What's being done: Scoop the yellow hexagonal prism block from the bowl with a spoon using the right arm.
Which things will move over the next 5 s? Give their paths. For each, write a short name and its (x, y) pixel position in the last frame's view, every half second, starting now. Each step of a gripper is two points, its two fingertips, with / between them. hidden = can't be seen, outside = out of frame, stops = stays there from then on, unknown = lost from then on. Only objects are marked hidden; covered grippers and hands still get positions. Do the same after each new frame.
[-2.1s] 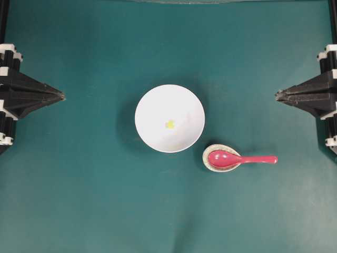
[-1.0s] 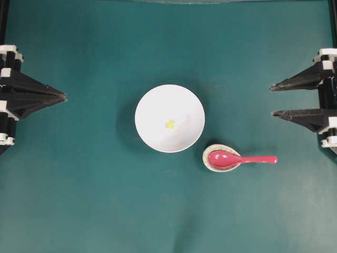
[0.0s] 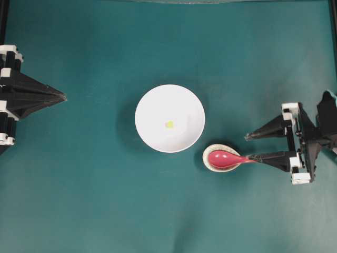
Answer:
right gripper: (245, 138)/(246, 157) (246, 149)/(246, 168) (244, 152)/(244, 172) (245, 153)/(245, 169) (245, 154)/(245, 168) (245, 154)/(245, 167) (245, 154)/(245, 166) (245, 155)/(245, 166) (245, 155)/(245, 164) (246, 156)/(246, 161) (247, 154)/(248, 165)

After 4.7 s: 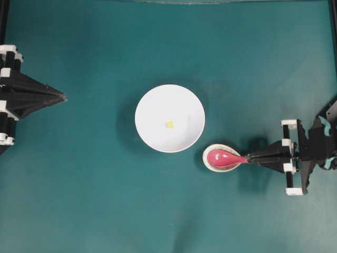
right gripper: (246, 156)/(246, 160) (248, 153)/(249, 168) (250, 151)/(251, 167) (250, 149)/(250, 166) (248, 151)/(248, 164) (248, 153)/(248, 163) (247, 154)/(247, 165) (245, 153)/(246, 167) (244, 152)/(244, 165) stops

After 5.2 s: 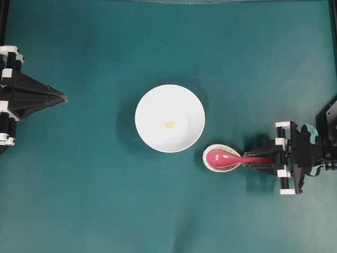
red spoon: (236, 159) (236, 161) (233, 153) (224, 140) (214, 128) (207, 127) (202, 124) (194, 119) (192, 118) (195, 112) (194, 116)
right gripper: (243, 154)/(243, 165) (243, 155)/(243, 166) (240, 147)/(241, 158) (232, 134)/(233, 145) (223, 122)/(223, 133) (219, 119)/(220, 130) (214, 116)/(215, 127) (206, 111)/(206, 121) (199, 112)/(199, 119) (197, 108)/(198, 114) (195, 112)/(196, 119)

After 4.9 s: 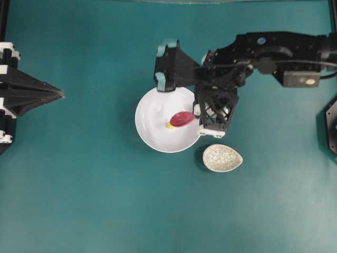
red spoon: (194, 116) (195, 120) (195, 121) (194, 122) (189, 122) (184, 121) (181, 121) (180, 122) (183, 115) (185, 110) (199, 137)
yellow hexagonal block: (170, 124) (170, 124) (170, 124) (169, 124) (164, 121) (158, 117) (156, 112) (161, 111) (166, 117) (168, 121) (168, 121)
right gripper: (195, 112)/(196, 118) (195, 116)/(195, 123) (195, 118)/(195, 124) (193, 118)/(194, 125) (189, 118)/(189, 125) (184, 118)/(184, 124) (183, 118)/(182, 125) (182, 119)/(181, 126) (184, 113)/(184, 119) (186, 108)/(186, 114) (200, 133)/(200, 140)

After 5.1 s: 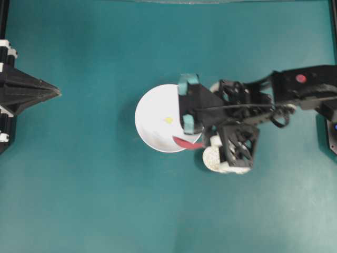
red spoon: (203, 144) (228, 160) (240, 166) (244, 163) (240, 162) (238, 159) stops
right gripper: (204, 141)/(204, 147) (231, 156)/(231, 163) (243, 163)/(243, 169) (246, 160)/(246, 166) (246, 157)/(246, 167) (243, 150)/(243, 168) (234, 145)/(236, 169) (232, 145)/(236, 171) (240, 145)/(242, 169) (242, 147)/(244, 171) (244, 149)/(244, 172)

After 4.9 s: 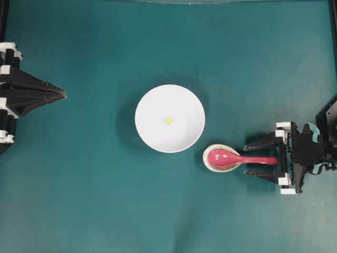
red spoon: (239, 159) (239, 159) (239, 159) (239, 159) (239, 159) (239, 153) (234, 137) (226, 117) (218, 102) (210, 104) (204, 104)
left gripper: (66, 93)/(66, 96) (66, 93)/(66, 96) (66, 93)/(66, 96) (66, 93)/(66, 96) (66, 93)/(66, 96) (65, 93)/(65, 96) (64, 92)/(64, 95) (60, 90)/(60, 93) stops
right gripper: (244, 149)/(244, 173) (243, 151)/(243, 169) (243, 153)/(243, 167) (243, 155)/(243, 165) (243, 154)/(244, 165) (243, 149)/(244, 159) (239, 132)/(240, 143) (232, 111)/(232, 122) (223, 96)/(223, 107) (212, 98)/(213, 108) (204, 99)/(206, 108)

